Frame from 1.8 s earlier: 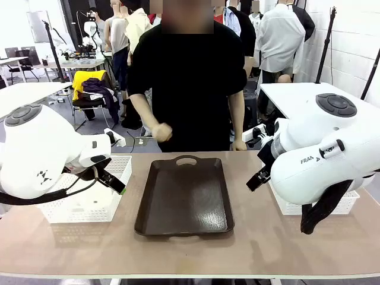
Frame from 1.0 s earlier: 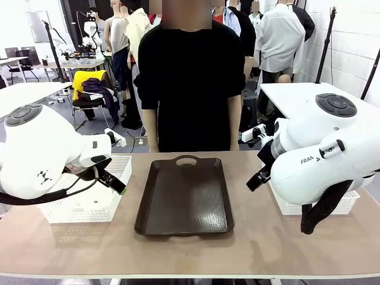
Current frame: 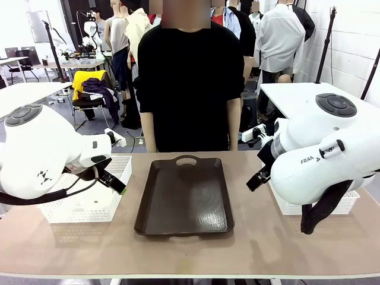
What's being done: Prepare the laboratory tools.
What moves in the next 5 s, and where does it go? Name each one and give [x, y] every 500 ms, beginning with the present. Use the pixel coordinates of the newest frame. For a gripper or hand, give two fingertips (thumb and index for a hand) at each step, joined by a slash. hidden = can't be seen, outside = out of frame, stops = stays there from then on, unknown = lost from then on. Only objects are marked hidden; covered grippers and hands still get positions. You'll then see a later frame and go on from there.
hand on the left: [157, 156]/[154, 165] [159, 155]/[156, 165] [160, 155]/[156, 164] [160, 155]/[156, 164] [166, 154]/[162, 163] [173, 153]/[169, 161] [179, 152]/[175, 161] stops
hand on the right: [229, 155]/[232, 163] [231, 154]/[234, 163] [230, 154]/[234, 163] [230, 154]/[234, 163] [238, 152]/[242, 159] [248, 149]/[252, 155] [266, 140]/[274, 150] [276, 134]/[286, 148] [272, 132]/[281, 148] [270, 129]/[280, 145] [269, 126]/[278, 142]
robot's left gripper: [124, 192]/[106, 181] [131, 174]/[112, 167] [103, 141]/[97, 152] [74, 137]/[79, 157] [54, 142]/[65, 166] [60, 142]/[73, 167] stops
robot's right gripper: [271, 175]/[251, 189] [260, 164]/[240, 170] [293, 160]/[281, 147] [303, 155]/[305, 133] [311, 158]/[315, 135] [309, 159]/[314, 136] [309, 159]/[314, 136] [309, 159]/[314, 137] [309, 159]/[313, 137] [309, 159]/[314, 137] [314, 135]/[305, 115]

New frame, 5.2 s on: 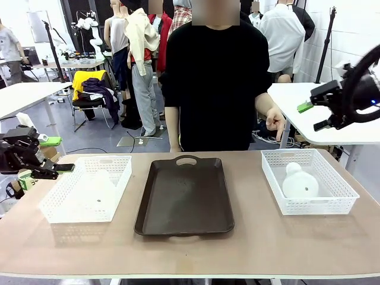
hand on the right: [268, 125]/[278, 141] [267, 121]/[278, 138] [268, 124]/[271, 138] [257, 140]/[259, 151] [248, 152]/[250, 160] stops
robot's right gripper: [315, 130]/[298, 113] [324, 151]/[296, 142] [316, 165]/[288, 158] [315, 164]/[288, 157] [314, 169]/[288, 165] [311, 170]/[285, 165] [309, 175]/[283, 170] [306, 173]/[282, 170] [302, 177]/[289, 175] [307, 175]/[293, 173] [306, 176]/[292, 174]

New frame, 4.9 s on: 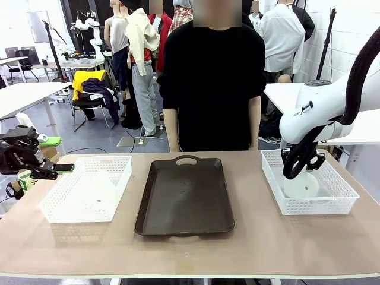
translucent white conical flask: [300, 183] [300, 183] [300, 183] [300, 183] [314, 169] [316, 148] [298, 144] [294, 143] [294, 143] [294, 143] [274, 144]
hand on the left: [180, 154]/[177, 163] [180, 154]/[176, 163] [180, 154]/[176, 163] [180, 153]/[177, 162] [182, 150]/[178, 158] [188, 129]/[185, 137] [184, 137]/[178, 146] [182, 139]/[175, 148] [180, 137]/[174, 146] [180, 138]/[173, 147] [177, 139]/[169, 147]
robot's right gripper: [306, 176]/[292, 174] [306, 176]/[292, 174] [306, 176]/[292, 174] [306, 176]/[292, 173] [318, 160]/[303, 158] [316, 135]/[301, 133] [290, 129]/[275, 128] [288, 131]/[273, 130] [288, 131]/[273, 130] [288, 131]/[273, 130] [275, 126]/[260, 125]

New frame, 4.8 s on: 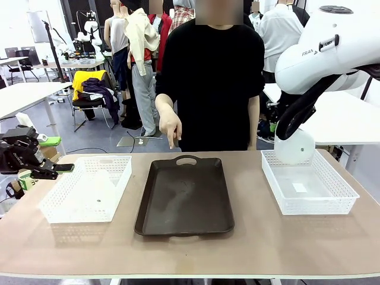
translucent white conical flask: [293, 142] [246, 147] [210, 155] [198, 163] stops
hand on the left: [179, 139]/[172, 148] [174, 139]/[166, 146] [165, 132]/[156, 126] [156, 115]/[145, 89] [157, 106]/[146, 77] [158, 108]/[147, 81] [158, 111]/[149, 85] [159, 113]/[151, 88] [161, 114]/[152, 94] [152, 126]/[153, 118] [144, 142]/[150, 144]
robot's right gripper: [287, 130]/[272, 129] [238, 128]/[224, 127] [201, 142]/[188, 143] [194, 150]/[181, 152] stops

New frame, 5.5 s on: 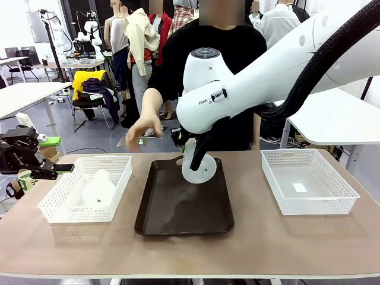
translucent white conical flask: [198, 163] [198, 163] [197, 162] [191, 156] [182, 144] [180, 136] [181, 136] [179, 146] [179, 158] stops
hand on the left: [160, 135]/[134, 149] [157, 143]/[139, 140] [168, 139]/[156, 150] [174, 150]/[171, 156] [169, 152]/[165, 160] [165, 152]/[161, 161] [161, 153]/[157, 162] stops
hand on the right: [250, 150]/[253, 158] [250, 150]/[253, 159] [247, 150]/[250, 159] [242, 150]/[246, 159] [237, 150]/[241, 159] [232, 151]/[236, 160] [230, 152]/[234, 161] stops
robot's right gripper: [196, 150]/[182, 151] [196, 150]/[182, 151] [195, 150]/[182, 151] [182, 142]/[170, 144] [166, 128]/[156, 128] [165, 116]/[159, 115] [167, 117]/[161, 117] [157, 129]/[155, 131] [162, 136]/[165, 143] [167, 136]/[169, 143] [168, 141]/[169, 147]

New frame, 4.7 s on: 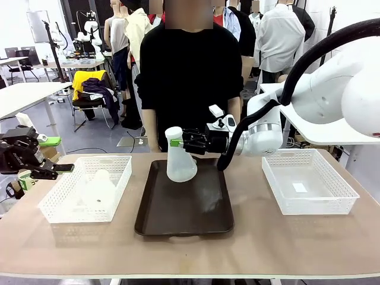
translucent white conical flask: [180, 157] [179, 162] [179, 168] [178, 172] stops
robot's right gripper: [168, 136]/[169, 142] [167, 144]/[169, 150] [167, 147]/[168, 153] [167, 149]/[170, 155] [171, 149]/[176, 159] [172, 148]/[175, 158] [172, 150]/[176, 160] [172, 150]/[176, 160] [174, 149]/[177, 159] [198, 139]/[199, 149] [240, 127]/[234, 138]

